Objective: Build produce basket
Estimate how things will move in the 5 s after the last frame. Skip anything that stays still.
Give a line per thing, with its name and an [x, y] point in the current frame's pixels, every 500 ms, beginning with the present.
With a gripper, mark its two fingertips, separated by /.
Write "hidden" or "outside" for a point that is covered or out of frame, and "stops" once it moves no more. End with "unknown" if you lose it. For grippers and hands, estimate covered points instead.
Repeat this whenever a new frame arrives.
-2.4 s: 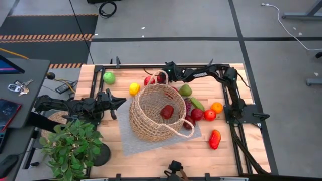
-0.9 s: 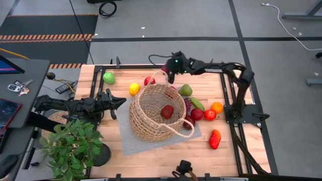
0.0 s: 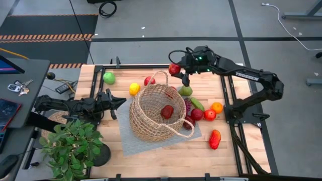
red-yellow apple: [175, 69] [177, 86] [181, 94] [186, 96] [187, 97] [188, 100] [190, 99] [189, 96] [188, 96] [188, 99] [188, 100]
robot's right gripper: [171, 76]/[172, 67] [175, 92]/[175, 82] [180, 102]/[179, 92] [184, 103]/[182, 93] [184, 103]/[182, 93] [185, 108]/[182, 98] [189, 104]/[186, 95] [186, 101]/[184, 92] [186, 103]/[183, 94] [185, 103]/[183, 94] [187, 108]/[184, 99]

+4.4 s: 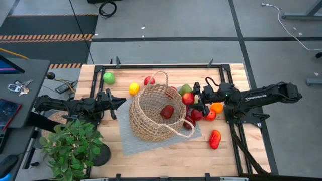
red-yellow apple: [188, 99] [188, 99] [188, 100] [180, 102] [179, 104] [180, 107] [178, 106] [177, 103] [174, 100] [170, 98] [166, 96]
robot's right gripper: [186, 104]/[183, 96] [187, 109]/[183, 100] [186, 107]/[183, 98] [177, 106]/[176, 97] [173, 111]/[172, 102] [176, 114]/[174, 104] [175, 113]/[173, 103] [173, 108]/[172, 98] [170, 105]/[169, 94] [166, 99]/[165, 89] [163, 102]/[161, 93]

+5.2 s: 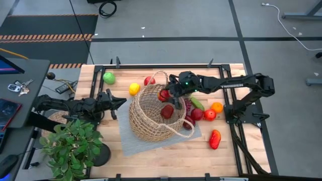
red-yellow apple: [164, 95] [160, 98] [159, 99] [158, 101] [157, 103] stops
robot's right gripper: [162, 102]/[160, 92] [159, 105]/[157, 96] [158, 106]/[157, 97] [164, 109]/[162, 99] [165, 105]/[162, 92] [177, 91]/[177, 79] [182, 86]/[186, 77] [182, 88]/[187, 80] [183, 90]/[188, 82] [180, 91]/[186, 84] [181, 91]/[185, 85]

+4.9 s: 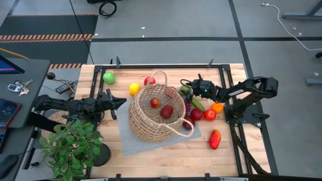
green pear: [185, 91] [184, 93] [184, 93] [184, 94] [184, 94] [184, 93] [184, 92] [185, 90] [187, 88] [188, 85] [177, 86]
small red fruit: [171, 92] [171, 92] [171, 92] [171, 92] [171, 92] [171, 92] [171, 92] [169, 92] [166, 91] [164, 91] [163, 90]
robot's right gripper: [181, 91]/[186, 85] [181, 91]/[184, 87] [181, 88]/[184, 84] [181, 94]/[184, 85] [182, 95]/[185, 85] [180, 95]/[184, 86] [180, 94]/[184, 86] [180, 88]/[185, 80] [183, 84]/[187, 75] [187, 88]/[187, 77] [175, 92]/[174, 79]

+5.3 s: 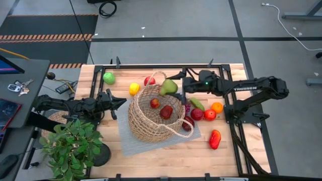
green pear: [169, 87] [170, 89] [171, 90] [172, 91] [168, 95] [163, 96] [163, 93] [162, 89] [164, 88] [165, 91] [165, 95]
robot's right gripper: [166, 92]/[167, 78] [167, 98]/[166, 84] [169, 101]/[168, 87] [170, 97]/[170, 83] [165, 103]/[164, 90] [161, 104]/[160, 90] [160, 99]/[162, 87] [156, 88]/[161, 82] [160, 88]/[164, 85] [165, 97]/[166, 87] [166, 103]/[164, 90]

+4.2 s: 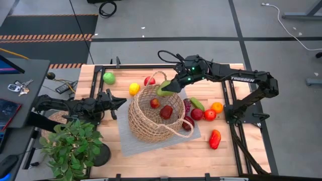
green pear: [166, 88] [165, 93] [164, 97] [162, 101] [156, 105] [155, 108] stops
robot's right gripper: [162, 89]/[166, 85] [165, 98]/[165, 87] [166, 105]/[164, 92] [158, 108]/[155, 95] [154, 112]/[151, 99] [156, 114]/[152, 101] [158, 102]/[157, 87] [171, 89]/[173, 76] [182, 87]/[186, 78] [191, 100]/[198, 93] [193, 105]/[199, 97]

